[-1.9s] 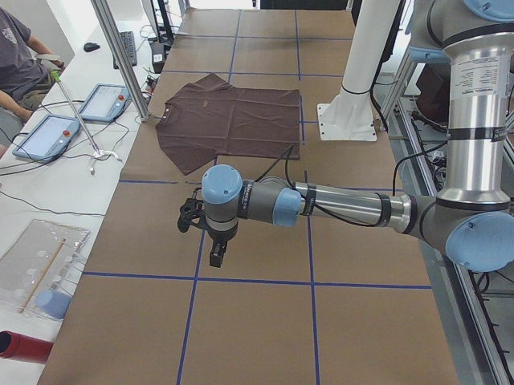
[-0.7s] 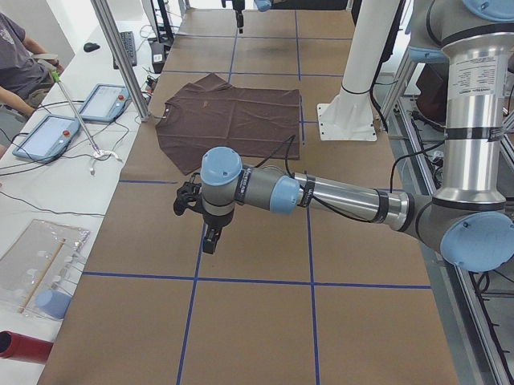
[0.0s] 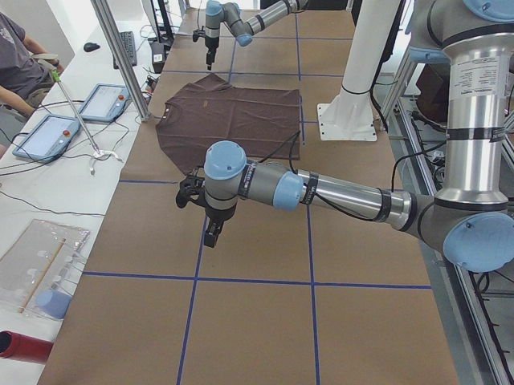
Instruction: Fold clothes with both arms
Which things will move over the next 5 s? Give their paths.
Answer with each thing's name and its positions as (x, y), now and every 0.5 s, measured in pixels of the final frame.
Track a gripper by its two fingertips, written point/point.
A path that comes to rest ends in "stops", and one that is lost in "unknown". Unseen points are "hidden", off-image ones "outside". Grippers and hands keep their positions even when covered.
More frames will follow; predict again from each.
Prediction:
robot's left gripper: (212, 243)/(223, 217) (220, 241)/(231, 215) (224, 241)/(234, 214) (224, 242)/(234, 215) (224, 241)/(234, 215) (224, 242)/(234, 215) (224, 242)/(234, 216) (224, 241)/(234, 215) (224, 240)/(234, 214) stops
robot's right gripper: (210, 70)/(213, 62) (209, 74)/(212, 67) (210, 76)/(213, 71) (212, 74)/(212, 74) (211, 74)/(211, 74) (210, 76)/(213, 71) (211, 76)/(214, 72) (212, 75)/(213, 74) (209, 75)/(209, 75) (207, 87)/(207, 87) (207, 95)/(207, 95)

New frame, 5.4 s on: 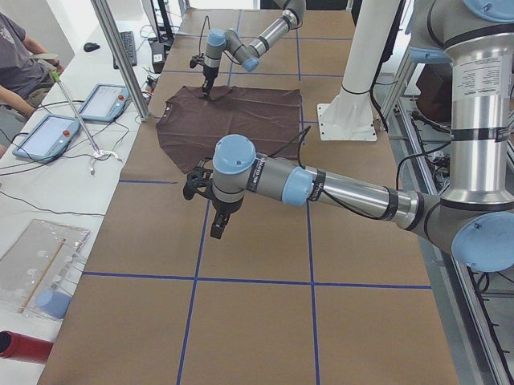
robot's left gripper: (218, 233)/(229, 207) (203, 202)/(213, 179) (201, 172)/(206, 152) (189, 171)/(189, 154) (185, 173)/(185, 161) (183, 175)/(183, 165) (185, 171)/(185, 168) (183, 156)/(183, 156) (188, 138)/(187, 137) (189, 135)/(189, 135) (194, 133)/(193, 131)
robot's right gripper: (206, 97)/(207, 96) (208, 95)/(213, 89) (219, 89)/(224, 84) (230, 77)/(235, 73) stops

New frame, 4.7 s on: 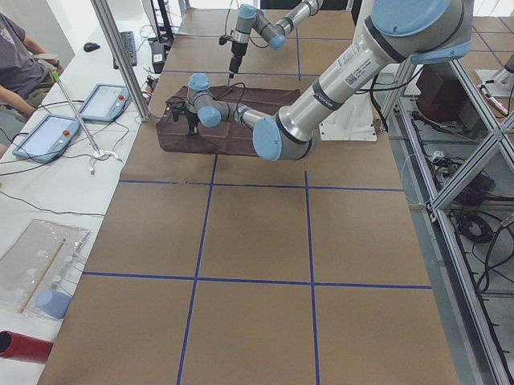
robot's left gripper: (191, 134)/(191, 134) (196, 131)/(194, 123) (216, 119)/(213, 105) (228, 120)/(226, 105) (228, 121)/(226, 106) (228, 121)/(226, 107) (228, 122)/(226, 107) (232, 120)/(229, 105) (268, 130)/(263, 116) (290, 152)/(284, 141) (297, 162)/(291, 152)
robot's right gripper: (231, 78)/(236, 74) (231, 78)/(236, 74) (249, 77)/(254, 73) (280, 86)/(288, 81) (293, 90)/(301, 86) (294, 92)/(301, 88) (295, 92)/(300, 90) (297, 90)/(297, 90) (298, 87)/(298, 87) stops

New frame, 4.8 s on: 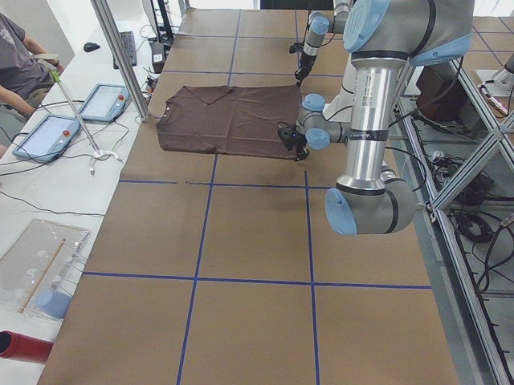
dark brown T-shirt: (230, 121) (230, 121) (238, 120) (246, 119) (246, 119) (237, 120) (229, 121) (223, 122) stops
robot's left gripper: (295, 161)/(289, 150) (298, 162)/(292, 153) (296, 155)/(296, 155) (313, 144)/(313, 144) (322, 133)/(322, 133) (280, 124)/(280, 124) (230, 132)/(230, 132) (204, 141)/(204, 141) (198, 149)/(198, 149) (198, 151)/(197, 150) (202, 144)/(200, 137)
robot's right gripper: (298, 86)/(299, 86) (298, 86)/(298, 86) (298, 86)/(298, 86) (304, 80)/(304, 79) (307, 70)/(307, 70) (279, 72)/(279, 72) (236, 72)/(237, 72) (211, 78)/(211, 78) (205, 83)/(205, 83) (202, 84)/(203, 84) (212, 81)/(217, 79)

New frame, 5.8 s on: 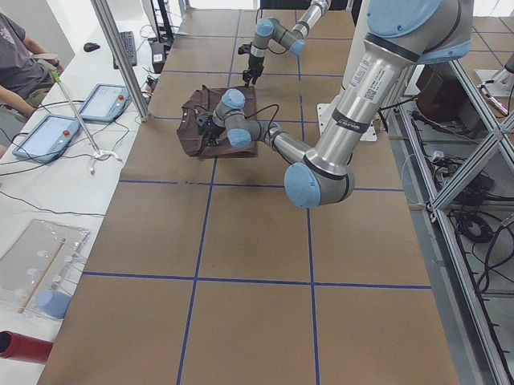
dark brown T-shirt: (219, 123) (219, 123) (219, 123) (222, 121) (229, 118) (239, 114) (253, 110) (267, 106) stops
robot's left gripper: (207, 145)/(204, 138) (207, 144)/(204, 137) (207, 144)/(204, 136) (207, 142)/(204, 135) (207, 140)/(204, 132) (212, 128)/(210, 120) (241, 123)/(238, 114) (268, 135)/(264, 126) (273, 142)/(269, 135) (273, 147)/(268, 139) (272, 148)/(269, 143)
robot's right gripper: (247, 87)/(253, 84) (250, 89)/(256, 86) (251, 88)/(256, 86) (254, 87)/(254, 87) (260, 81)/(260, 81) (298, 77)/(298, 77) (323, 77)/(325, 75) (302, 73)/(311, 68) (293, 71)/(302, 67) stops

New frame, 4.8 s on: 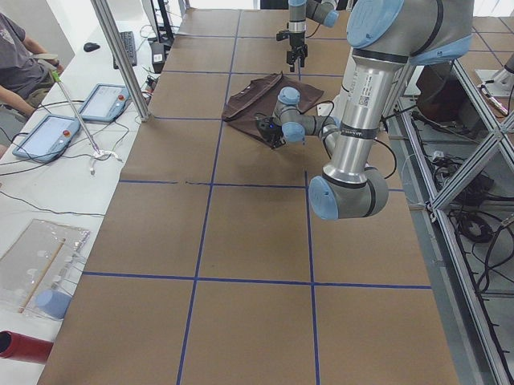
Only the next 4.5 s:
dark brown T-shirt: (269, 105) (268, 105) (266, 106) (252, 118) (240, 129) (235, 131) (231, 132) stops
robot's left gripper: (273, 148)/(268, 141) (270, 145)/(270, 145) (260, 143)/(260, 143) (226, 145)/(226, 145) (181, 143)/(181, 143) (183, 141)/(182, 134) (205, 138)/(203, 129) stops
robot's right gripper: (293, 73)/(302, 68) (293, 73)/(302, 68) (293, 72)/(302, 68) (290, 70)/(299, 66) (280, 66)/(291, 64) (263, 79)/(273, 77) (256, 103)/(262, 97) (265, 118)/(265, 108) (274, 120)/(272, 109) (279, 112)/(277, 101)

